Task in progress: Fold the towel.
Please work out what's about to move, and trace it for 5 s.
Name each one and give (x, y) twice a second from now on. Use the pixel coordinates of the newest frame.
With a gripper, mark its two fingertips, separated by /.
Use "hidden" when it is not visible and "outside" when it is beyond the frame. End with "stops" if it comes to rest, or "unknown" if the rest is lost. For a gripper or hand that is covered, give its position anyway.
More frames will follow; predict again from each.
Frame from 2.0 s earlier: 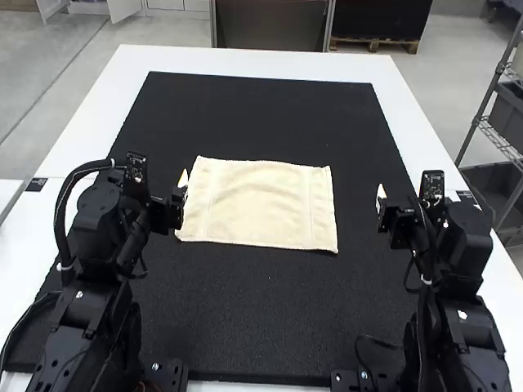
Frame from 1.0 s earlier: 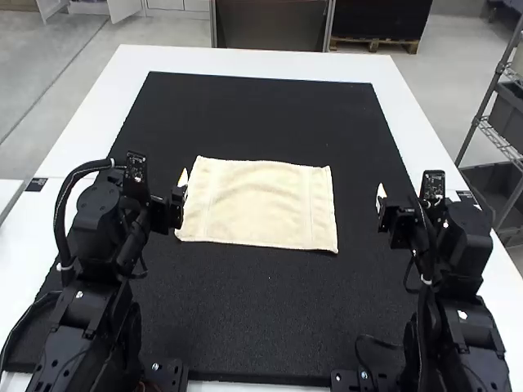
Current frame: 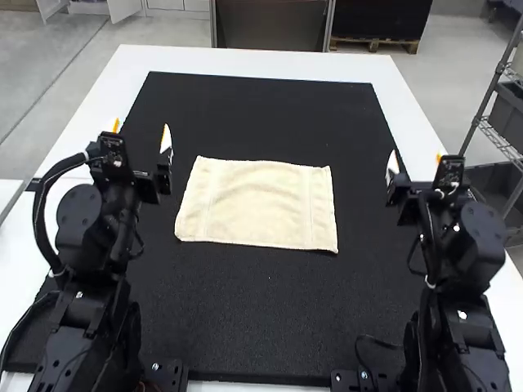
robot's left gripper: (119, 125)/(165, 129) (110, 105)/(158, 109) (113, 34)/(161, 38) (115, 67)/(155, 64) (143, 111)/(180, 117) (165, 156)/(197, 157) (175, 173)/(204, 171) (176, 163)/(204, 163) (178, 158)/(205, 160) (180, 155)/(207, 158) (183, 160)/(209, 163)
robot's right gripper: (396, 153)/(441, 150) (405, 135)/(451, 135) (421, 69)/(466, 71) (385, 96)/(421, 98) (356, 130)/(389, 124) (346, 149)/(377, 142) (343, 150)/(373, 142) (337, 162)/(365, 154) (327, 159)/(353, 152) (319, 167)/(343, 160) (315, 171)/(339, 165)

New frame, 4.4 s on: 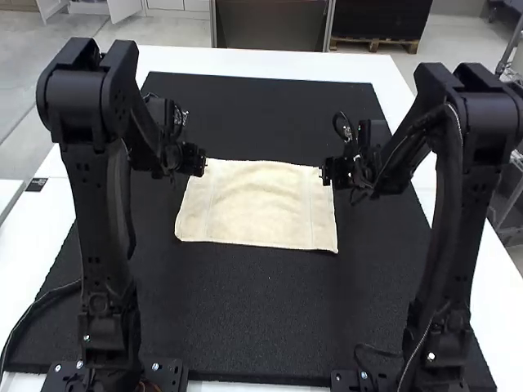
cream towel: (260, 203) (260, 203) (260, 203) (260, 203) (260, 203) (260, 203) (259, 202) (259, 197) (258, 193) (258, 194) (258, 200)
robot's left gripper: (180, 154)/(207, 157) (183, 158)/(209, 161) (183, 158)/(209, 162) (183, 158)/(209, 162) (185, 160)/(208, 163) (188, 166)/(205, 168) (198, 167)/(198, 167) (199, 165)/(199, 165) (199, 151)/(199, 151) (192, 156)/(192, 156) (188, 173)/(188, 173)
robot's right gripper: (320, 167)/(345, 161) (316, 168)/(340, 162) (314, 169)/(337, 163) (313, 172)/(336, 167) (314, 170)/(334, 165) (313, 170)/(334, 165) (323, 166)/(324, 166) (325, 161)/(325, 161) (326, 142)/(326, 142) (327, 147)/(327, 147) (328, 157)/(328, 157)

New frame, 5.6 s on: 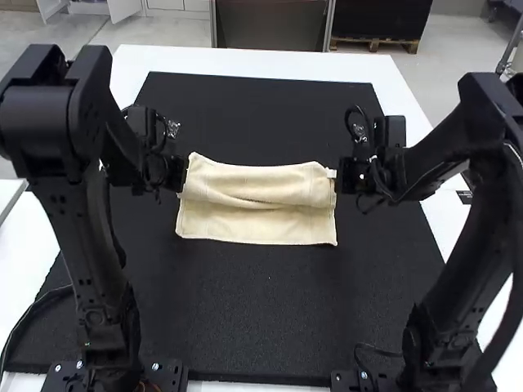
cream towel: (258, 203) (257, 206) (256, 210) (255, 214) (254, 219) (253, 223) stops
robot's left gripper: (187, 170)/(187, 170) (184, 174)/(184, 174) (176, 189)/(176, 189) (176, 199)/(176, 199) (176, 205)/(177, 206) (169, 201)/(178, 205) (154, 195)/(183, 206) (150, 187)/(180, 197) stops
robot's right gripper: (330, 169)/(330, 169) (330, 183)/(330, 183) (330, 183)/(330, 183) (331, 194)/(331, 194) (332, 208)/(332, 208) (325, 208)/(346, 205) (324, 210)/(347, 206) (323, 216)/(346, 212) (320, 217)/(342, 214) (321, 216)/(333, 215) (326, 216)/(326, 216)

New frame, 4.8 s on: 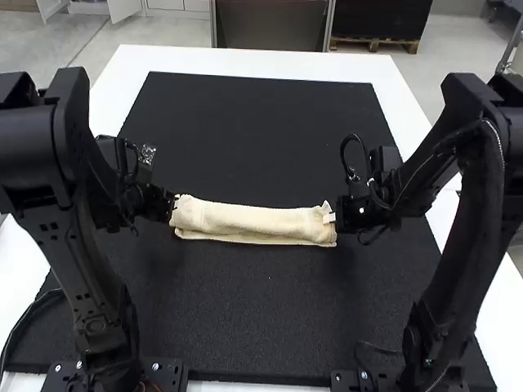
cream towel: (253, 224) (253, 224) (250, 220) (246, 218) (237, 218) (229, 217) (222, 215) (216, 213) (213, 213) stops
robot's left gripper: (148, 187)/(178, 196) (147, 182)/(177, 190) (141, 180)/(171, 186) (125, 182)/(157, 185) stops
robot's right gripper: (326, 216)/(326, 216) (326, 213)/(326, 213) (325, 192)/(325, 192) (295, 179)/(295, 179) (265, 186)/(265, 186) (244, 190)/(244, 190) (223, 186)/(223, 186) (209, 181)/(209, 181) (200, 182)/(200, 182) (188, 182)/(189, 181) (181, 185)/(195, 177)

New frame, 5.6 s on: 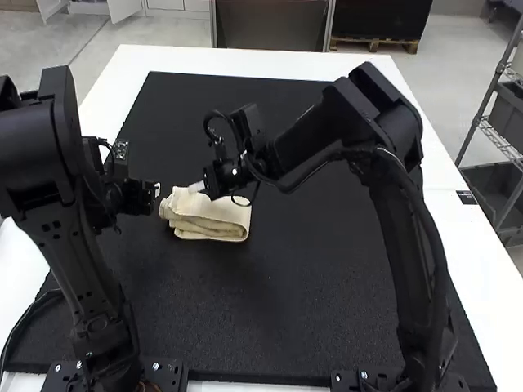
robot's left gripper: (127, 182)/(158, 185) (127, 182)/(159, 184) (129, 182)/(160, 184) (129, 167)/(160, 170) (148, 132)/(179, 134) (147, 89)/(182, 94) (146, 76)/(182, 82) (144, 63)/(184, 74) (137, 49)/(179, 61) (131, 42)/(175, 55) (126, 56)/(171, 68)
robot's right gripper: (188, 186)/(188, 186) (196, 214)/(196, 214) (198, 219)/(198, 219) (199, 151)/(199, 151) (247, 110)/(247, 110) (312, 58)/(312, 58) (337, 62)/(337, 62) (369, 53)/(369, 53) (396, 39)/(396, 39) (423, 41)/(423, 41) (420, 61)/(420, 61)

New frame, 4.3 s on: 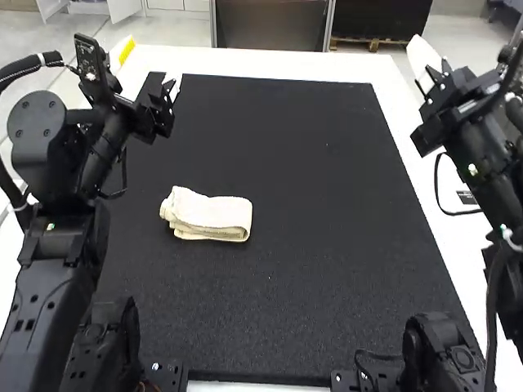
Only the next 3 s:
robot's left gripper: (135, 47)/(178, 58) (127, 47)/(172, 59) (124, 58)/(174, 81) (134, 82)/(180, 106) (136, 126)/(177, 136) (133, 153)/(175, 164) (127, 162)/(169, 173)
robot's right gripper: (416, 37)/(416, 37) (427, 44)/(427, 44) (400, 90)/(417, 82) (375, 115)/(422, 91) (375, 150)/(418, 142) (366, 186)/(405, 180) (367, 186)/(406, 181)

